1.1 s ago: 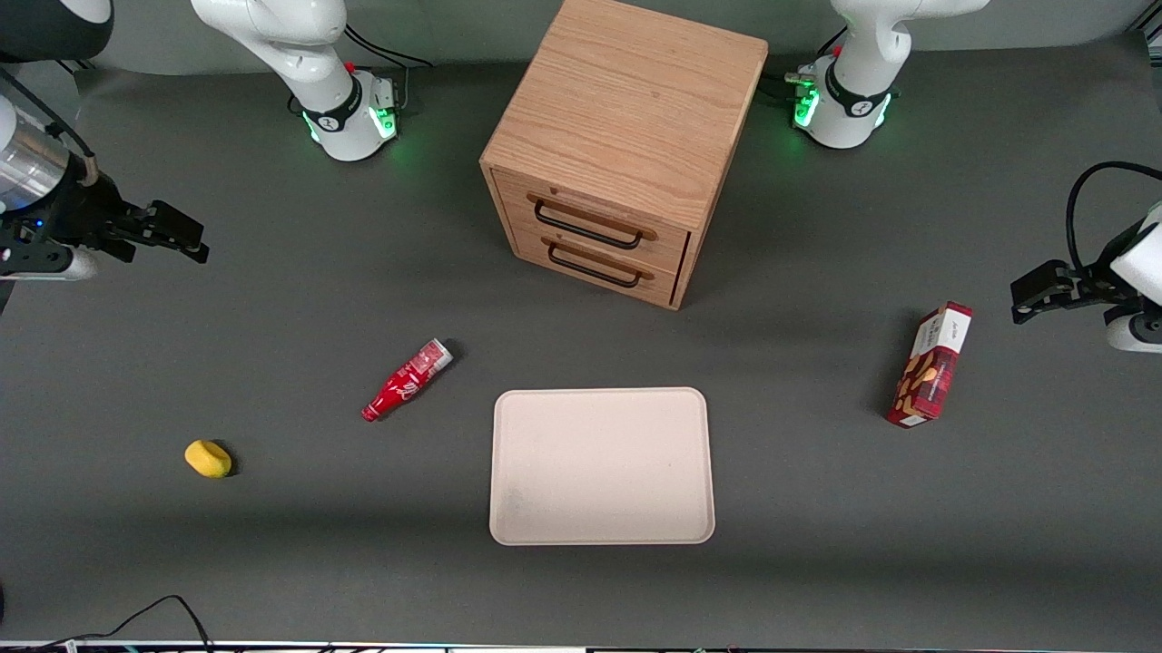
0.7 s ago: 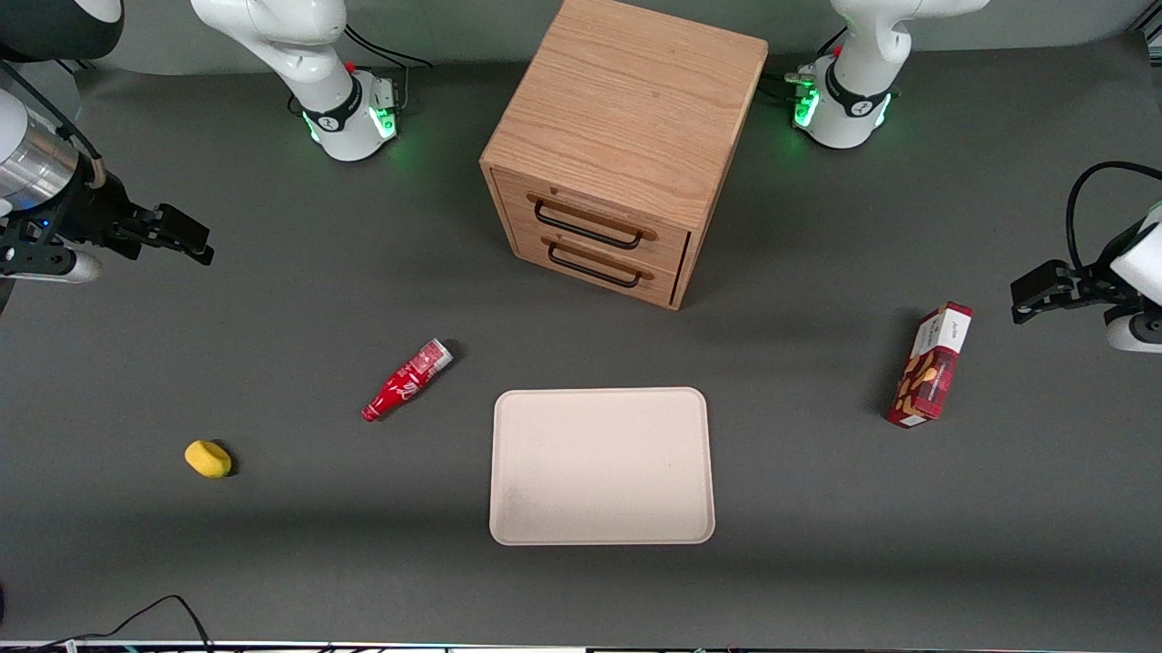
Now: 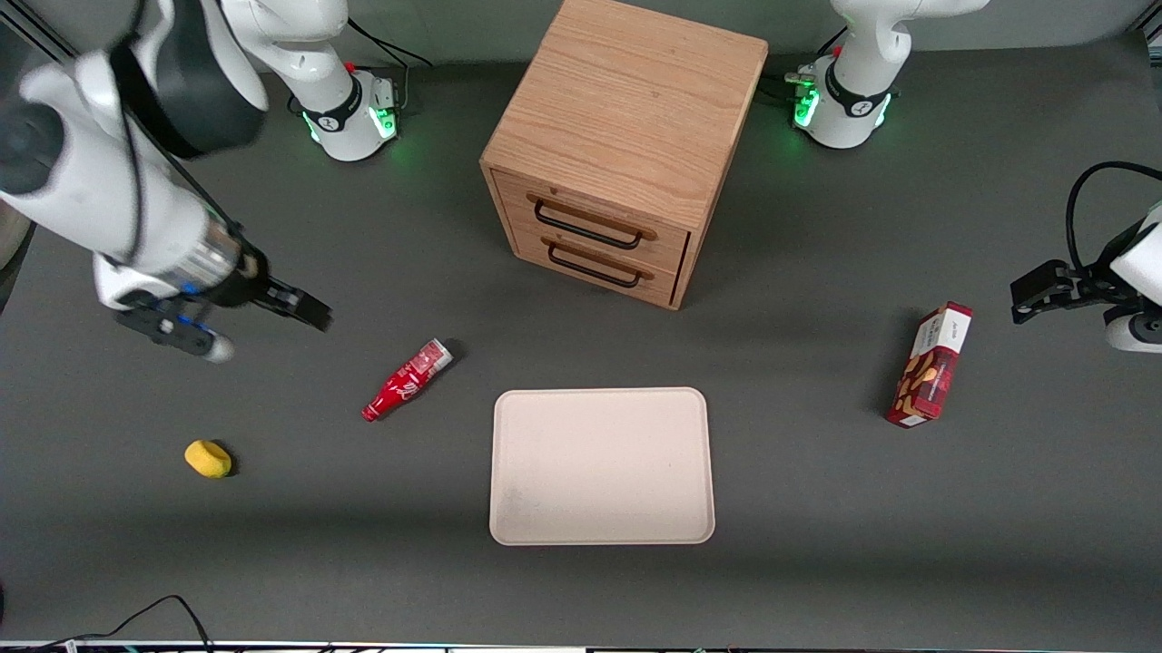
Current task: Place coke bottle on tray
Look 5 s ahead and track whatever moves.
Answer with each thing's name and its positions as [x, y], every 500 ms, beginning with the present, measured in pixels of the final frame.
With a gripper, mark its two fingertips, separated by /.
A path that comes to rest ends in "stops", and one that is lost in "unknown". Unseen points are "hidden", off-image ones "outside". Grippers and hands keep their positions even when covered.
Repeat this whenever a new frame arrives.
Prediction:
red coke bottle: [409, 379] [409, 379] [409, 379] [409, 379] [413, 384] [446, 409] [478, 434] [509, 457] [512, 459] [516, 460] [522, 461]
gripper: [275, 305]/[329, 326] [385, 351]/[421, 387] [402, 357]/[432, 393] [408, 356]/[437, 390] [415, 363]/[431, 383] [400, 392]/[419, 412] [418, 430]/[446, 443] [498, 435]/[527, 434] [510, 434]/[536, 434] [507, 439]/[534, 439] [496, 440]/[543, 440]

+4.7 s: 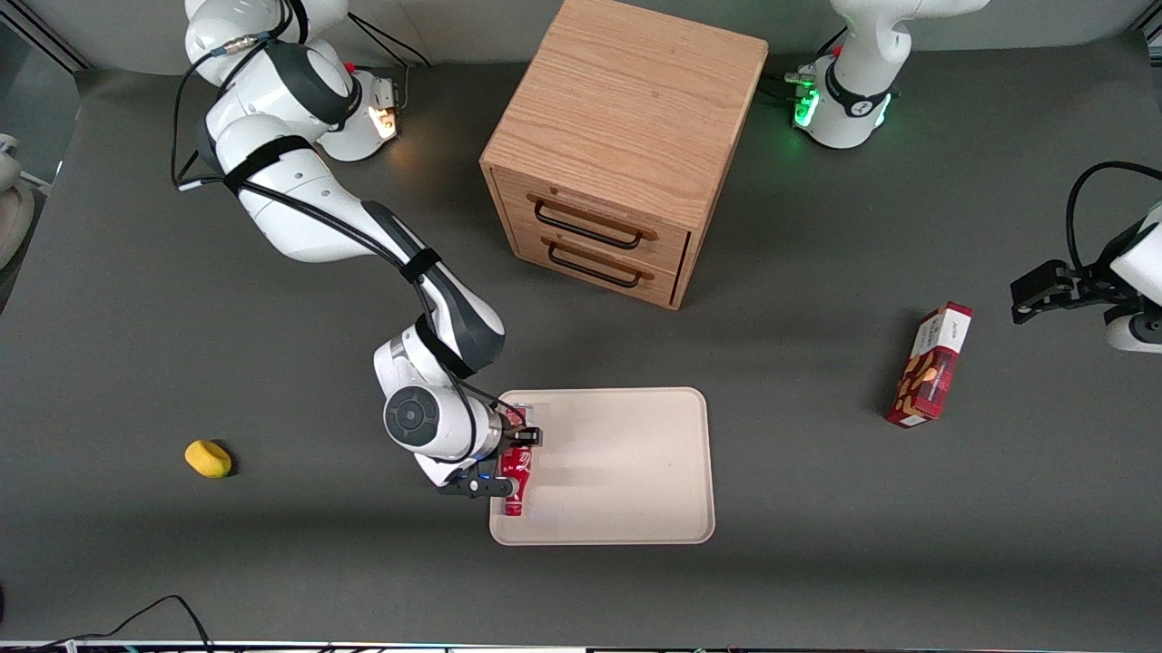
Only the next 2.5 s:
gripper: [505, 441]/[535, 441] [496, 441]/[542, 442] [495, 444]/[541, 444] [490, 450]/[539, 450] [379, 428]/[436, 434] [221, 330]/[285, 334]

